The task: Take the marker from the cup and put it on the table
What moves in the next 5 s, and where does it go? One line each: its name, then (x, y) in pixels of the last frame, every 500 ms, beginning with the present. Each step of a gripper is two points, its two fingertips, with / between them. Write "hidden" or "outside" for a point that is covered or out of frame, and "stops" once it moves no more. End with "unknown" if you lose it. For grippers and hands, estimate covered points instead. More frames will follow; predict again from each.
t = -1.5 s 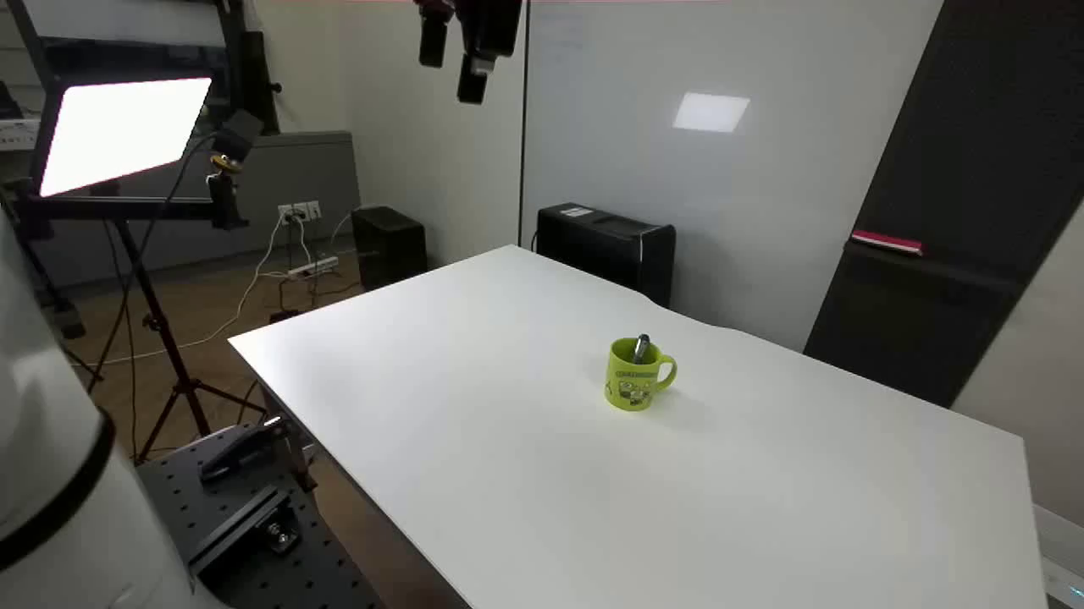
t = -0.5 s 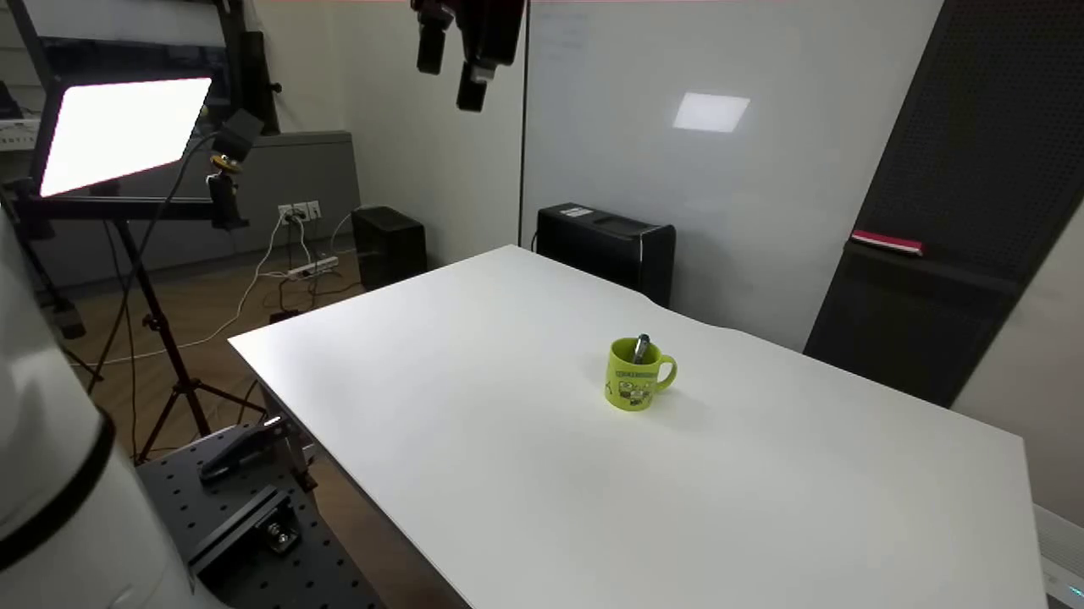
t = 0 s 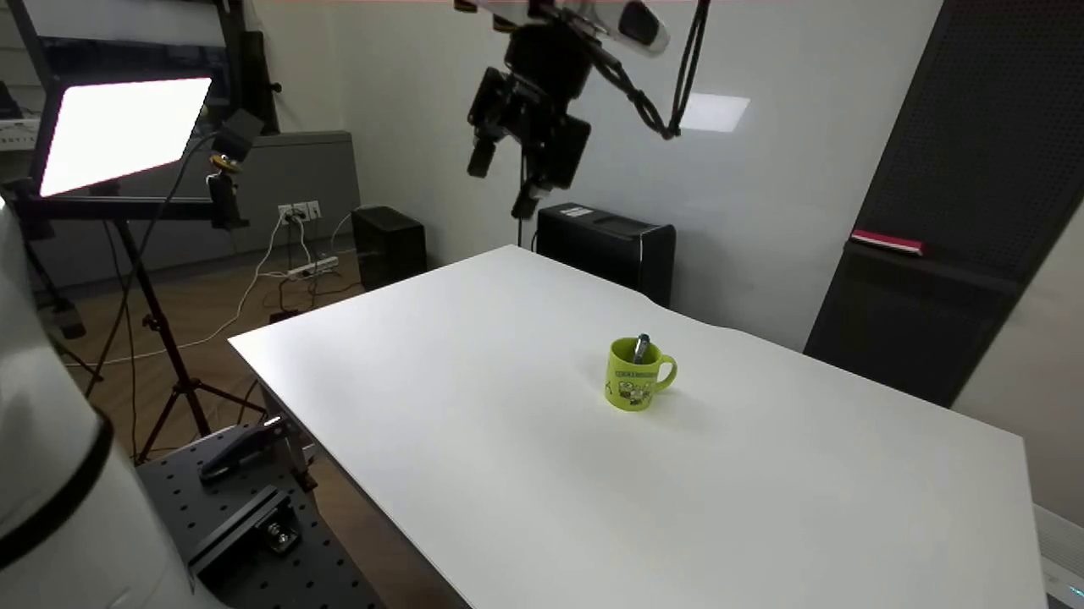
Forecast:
gripper: (519, 215)/(478, 177) (612, 251)/(565, 222) (649, 253)/(597, 225) (653, 254)/(602, 226) (669, 279)/(612, 255) (682, 296)/(625, 275) (689, 314)/(636, 294) (686, 310)/(637, 293) (679, 321)/(631, 304) (677, 335)/(630, 316) (678, 346)/(631, 326)

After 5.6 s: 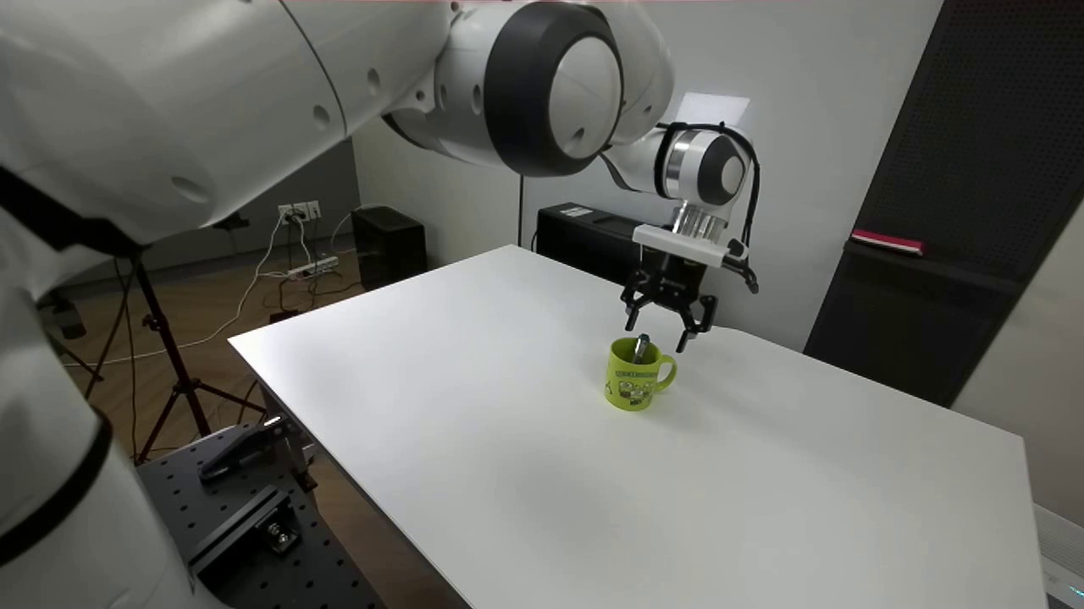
green-capped marker: (637, 367) (638, 369) (645, 367) (652, 364) (655, 325) (650, 269) (627, 265) (596, 286) (577, 305) (568, 320) (559, 334)
gripper: (677, 353)/(631, 333) (673, 358)/(637, 343) (665, 360)/(652, 354) (671, 356)/(658, 352) (676, 316)/(663, 312) (670, 249)/(658, 246) (632, 234)/(621, 232) (598, 265)/(588, 263) (583, 296)/(573, 294) (572, 314)/(562, 312) (540, 346)/(530, 342)

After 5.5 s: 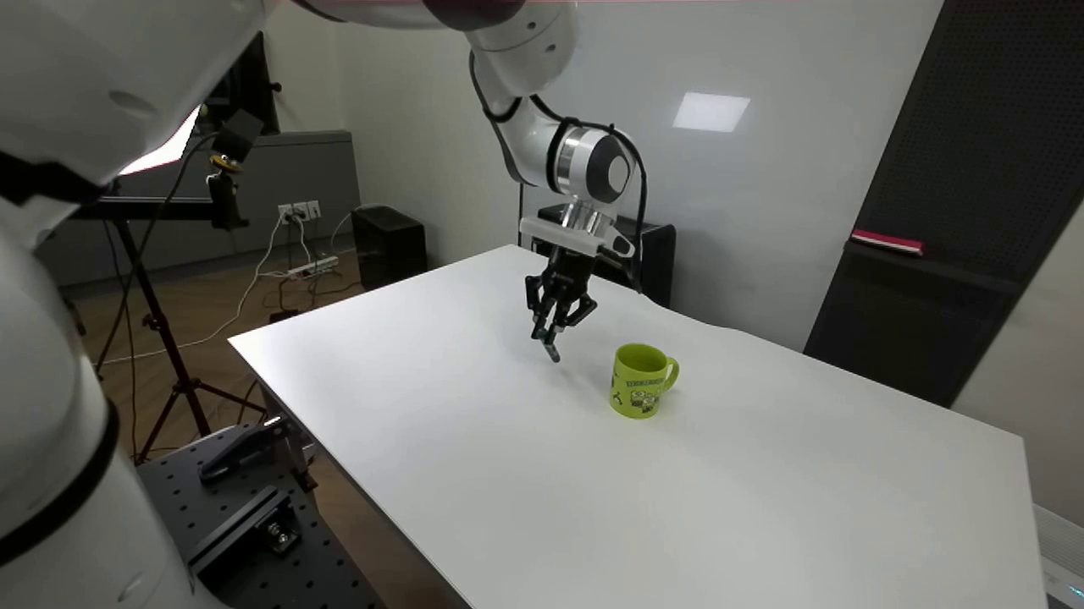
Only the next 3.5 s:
gripper: (547, 345)/(537, 340) (577, 331)/(567, 329) (573, 342)/(562, 339) (565, 352)/(555, 349) (556, 357)/(545, 354) (561, 349)/(550, 347) stops

